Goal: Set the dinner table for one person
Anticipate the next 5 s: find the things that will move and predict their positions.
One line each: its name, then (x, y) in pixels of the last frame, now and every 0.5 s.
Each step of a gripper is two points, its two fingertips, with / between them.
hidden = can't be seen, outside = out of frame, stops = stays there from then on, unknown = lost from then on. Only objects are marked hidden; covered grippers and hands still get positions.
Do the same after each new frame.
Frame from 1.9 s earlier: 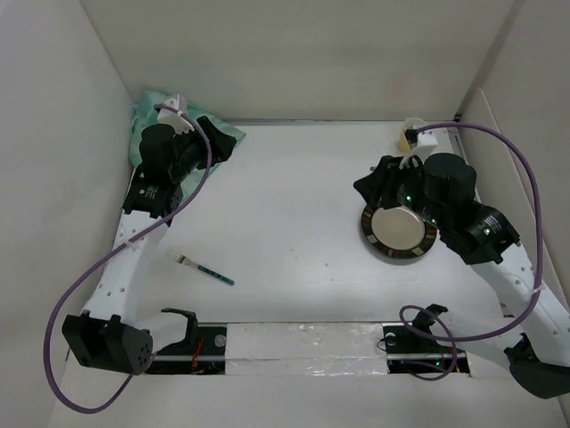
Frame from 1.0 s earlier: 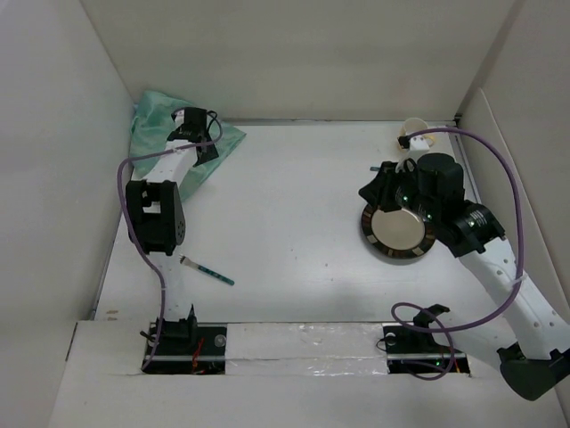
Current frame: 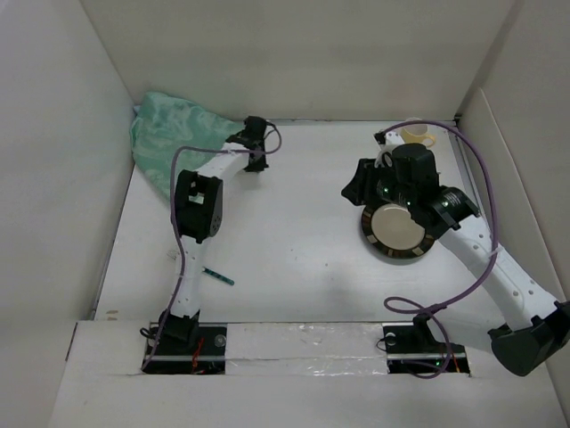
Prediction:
green cloth placemat: (180, 144) (180, 144) (180, 144) (182, 146) (186, 148) (242, 173) (264, 183) stops
robot's left gripper: (258, 172)/(260, 171) (255, 178)/(271, 178) (225, 158)/(242, 156) (223, 157)/(236, 156) (230, 158)/(232, 157) (291, 192)/(301, 197) (233, 210)/(255, 203) (231, 250)/(246, 232) (232, 256)/(243, 237) (230, 238)/(231, 236) (226, 234)/(228, 232)
robot's right gripper: (342, 191)/(351, 190) (336, 187)/(346, 185) (339, 185)/(349, 183) (337, 186)/(347, 185) (337, 186)/(347, 185) (343, 191)/(353, 191) (346, 202)/(346, 202) (332, 203)/(339, 204) (333, 203)/(341, 204) (338, 199)/(352, 206) (315, 197)/(326, 205)

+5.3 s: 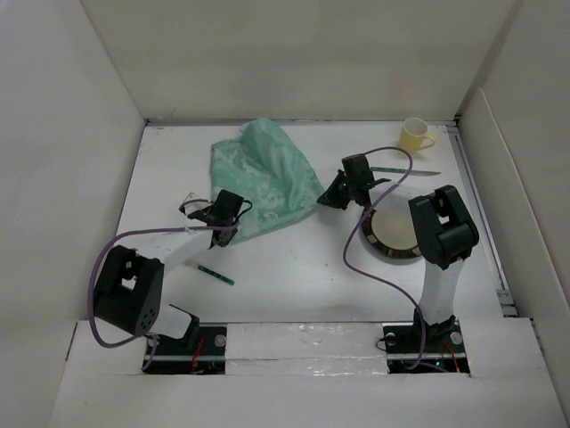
green cloth placemat: (264, 182) (270, 189) (277, 198) (283, 206) (283, 206) (275, 207) stops
robot's left gripper: (225, 234)/(227, 232) (198, 83)/(200, 81) (192, 189)/(199, 183) (187, 233)/(204, 217) (200, 230)/(214, 224) (187, 225)/(189, 223) (179, 216)/(191, 207) (177, 215)/(189, 206) (223, 171)/(235, 166) (280, 184)/(290, 183) (216, 185)/(227, 180)
robot's right gripper: (319, 200)/(319, 200) (314, 81)/(314, 81) (304, 196)/(304, 196) (318, 235)/(336, 232) (345, 233)/(350, 233) (350, 241)/(366, 243) (352, 253)/(353, 253) (362, 244)/(362, 244) (368, 235)/(368, 235) (348, 184)/(362, 189) (347, 188)/(353, 190)

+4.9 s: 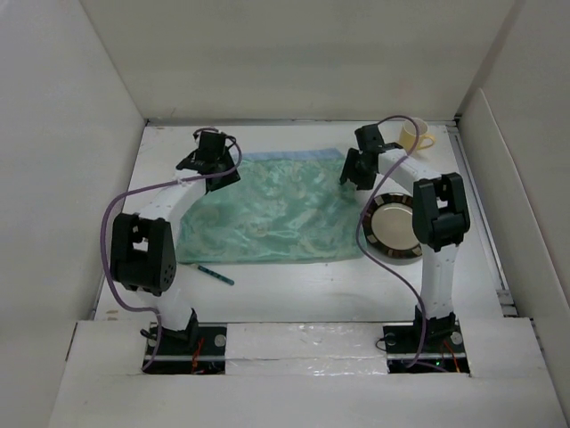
green cloth placemat: (270, 208) (279, 205) stops
dark-rimmed plate: (398, 226) (398, 226) (398, 226) (398, 226) (402, 223) (411, 217) (386, 187) (283, 192) (274, 198) (275, 205) (275, 206)
robot's left gripper: (224, 183)/(236, 178) (188, 201)/(200, 194) (203, 199)/(210, 194) (271, 185)/(277, 185) (278, 199)/(288, 199) (274, 199)/(284, 199) (256, 164)/(269, 163) (233, 158)/(248, 155) (222, 184)/(237, 180) (226, 189)/(241, 186) (233, 181)/(245, 179)
robot's right gripper: (344, 184)/(357, 189) (355, 189)/(355, 189) (355, 174)/(366, 179) (428, 213)/(438, 230) (418, 238)/(424, 258) (433, 233)/(433, 233) (429, 174)/(429, 174) (315, 181)/(315, 181) (302, 191)/(302, 191) (300, 196)/(306, 201) (340, 168)/(340, 168)

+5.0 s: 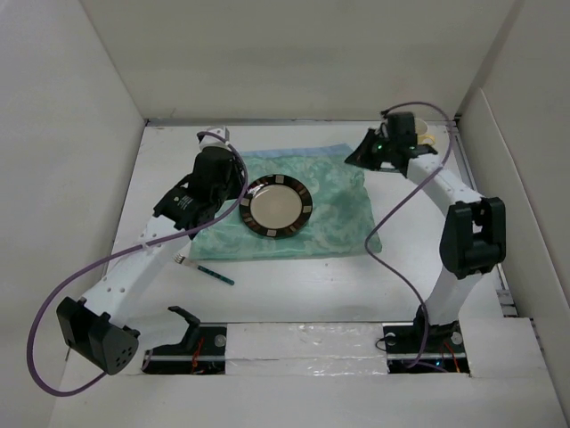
yellow mug: (414, 136) (414, 136) (414, 136) (413, 136) (407, 137) (383, 135) (347, 148) (343, 156) stops
robot's left gripper: (236, 180)/(244, 179) (244, 179)/(255, 178) (247, 182)/(259, 182) (249, 185)/(261, 185) (250, 186)/(261, 185) (251, 181)/(262, 180) (252, 180)/(263, 180) (251, 183)/(262, 182) (251, 183)/(262, 182) (255, 184)/(265, 184) (257, 184)/(268, 184)
robot's right gripper: (348, 160)/(348, 160) (421, 108)/(432, 117) (418, 134)/(430, 144) (418, 135)/(427, 145) (422, 142)/(422, 142) (379, 128)/(379, 128) (361, 146)/(361, 146) (354, 150)/(359, 151) (378, 136)/(378, 136) (393, 161)/(393, 161) (391, 163)/(391, 163)

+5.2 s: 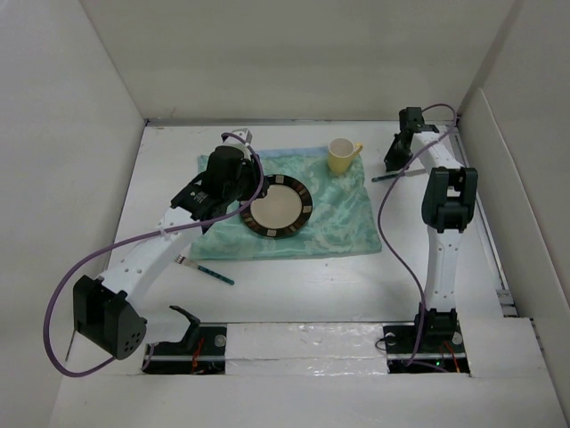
teal-handled knife: (405, 174) (406, 170) (408, 171) (406, 172) (407, 173) (407, 173) (410, 142) (377, 157) (325, 204) stops
robot's left gripper: (258, 184)/(268, 184) (258, 189)/(268, 188) (259, 193)/(269, 193) (262, 200)/(272, 200) (261, 200)/(271, 200) (260, 199)/(269, 198) (259, 198)/(269, 198) (248, 191)/(253, 190) (209, 238)/(219, 230) (207, 266)/(220, 254) (208, 276)/(216, 268)
robot's right gripper: (389, 170)/(389, 170) (399, 182)/(399, 182) (403, 183)/(414, 188) (401, 183)/(408, 186) (401, 187)/(406, 189) (402, 190)/(406, 191) (414, 179)/(414, 179) (339, 193)/(339, 193) (327, 216)/(327, 216) (326, 218)/(330, 218) (322, 199)/(336, 199)

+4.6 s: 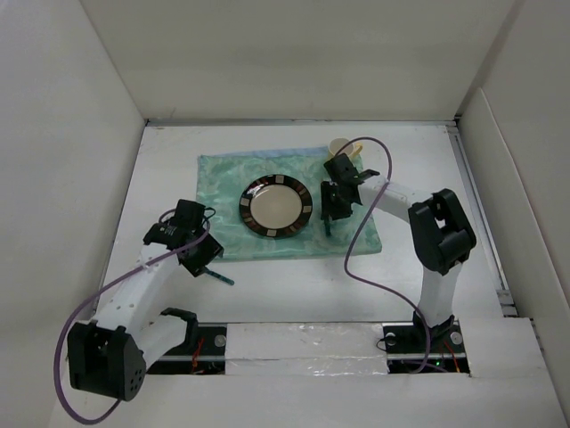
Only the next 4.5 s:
teal-handled fork: (201, 268) (201, 268) (201, 268) (202, 260) (199, 227) (214, 201) (224, 205) (227, 209) stops
robot's left gripper: (207, 268)/(219, 256) (209, 278)/(216, 270) (207, 274)/(215, 265) (213, 274)/(216, 270) (201, 229)/(205, 225) (216, 204)/(220, 203) (225, 213)/(229, 213) (227, 219)/(231, 219) (222, 221)/(233, 220) (210, 152)/(234, 147)
robot's right gripper: (323, 217)/(332, 218) (324, 192)/(338, 193) (336, 164)/(349, 166) (343, 152)/(356, 154) (342, 165)/(354, 167) (345, 184)/(357, 186) (364, 198)/(365, 198) (363, 201)/(370, 203) (365, 201)/(373, 203) (363, 160)/(381, 164)

